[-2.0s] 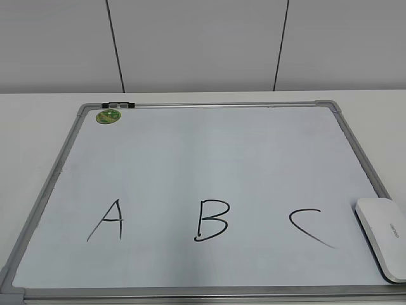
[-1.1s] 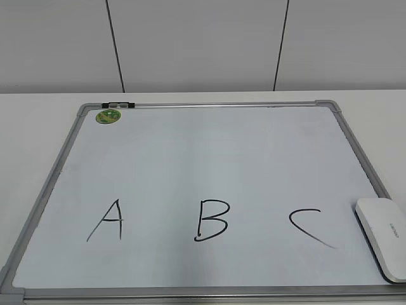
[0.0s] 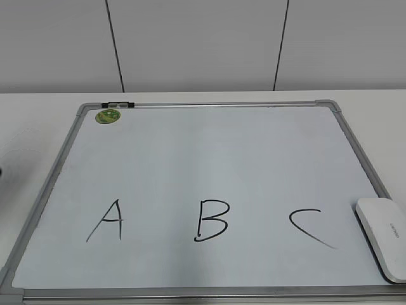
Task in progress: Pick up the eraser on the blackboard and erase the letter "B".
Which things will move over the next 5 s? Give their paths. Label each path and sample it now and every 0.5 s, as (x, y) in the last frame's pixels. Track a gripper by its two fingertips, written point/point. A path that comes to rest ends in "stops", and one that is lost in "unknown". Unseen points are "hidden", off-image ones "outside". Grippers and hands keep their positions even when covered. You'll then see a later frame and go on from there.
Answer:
left gripper: outside (25, 197)/(0, 195) (33, 192)/(5, 190) (44, 176)/(17, 175) (48, 170)/(23, 170) (53, 176)/(31, 178) (58, 177)/(39, 180) (56, 179)/(45, 182) stops

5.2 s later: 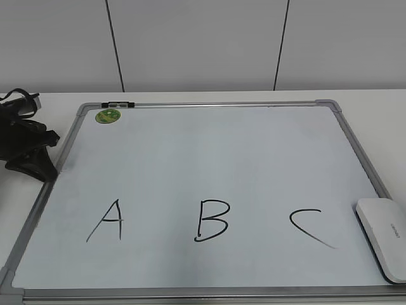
white board eraser: (385, 240) (385, 240) (385, 240) (385, 240) (385, 240) (385, 239) (385, 238) (385, 237) (335, 218) (282, 198) (251, 201)
right gripper: outside (404, 240)/(405, 238) (377, 239)/(405, 236) (374, 245)/(405, 242) (374, 245)/(405, 241) (373, 245)/(405, 240) (373, 245)/(405, 239) (373, 245)/(405, 238) (322, 229)/(356, 216) (269, 212)/(305, 193) (239, 215)/(270, 196)

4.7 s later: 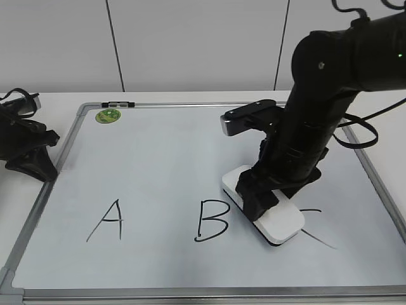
white board eraser: (263, 205) (241, 198) (230, 204) (223, 207) (217, 209) (236, 195) (271, 169) (305, 145) (323, 151) (340, 157) (357, 163)
right gripper: (251, 220)/(285, 201) (230, 211)/(259, 192) (220, 216)/(247, 194) (214, 220)/(242, 197) (208, 223)/(236, 200) (225, 209)/(256, 186) (258, 182)/(293, 160) (291, 156)/(329, 136) (308, 159)/(347, 146) (325, 162)/(364, 155) (342, 165)/(381, 165)

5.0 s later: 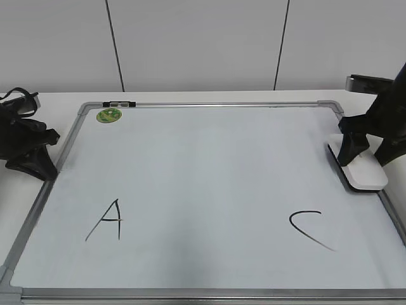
left gripper: (55, 179)/(47, 180) (57, 176)/(45, 179) (60, 174)/(44, 178) (55, 124)/(30, 131) (42, 72)/(9, 79) outside outside outside outside outside outside
right gripper: (342, 165)/(381, 165) (346, 146)/(386, 146) (351, 127)/(390, 128) (369, 85)/(400, 86) (402, 43)/(405, 46) outside outside outside outside outside outside

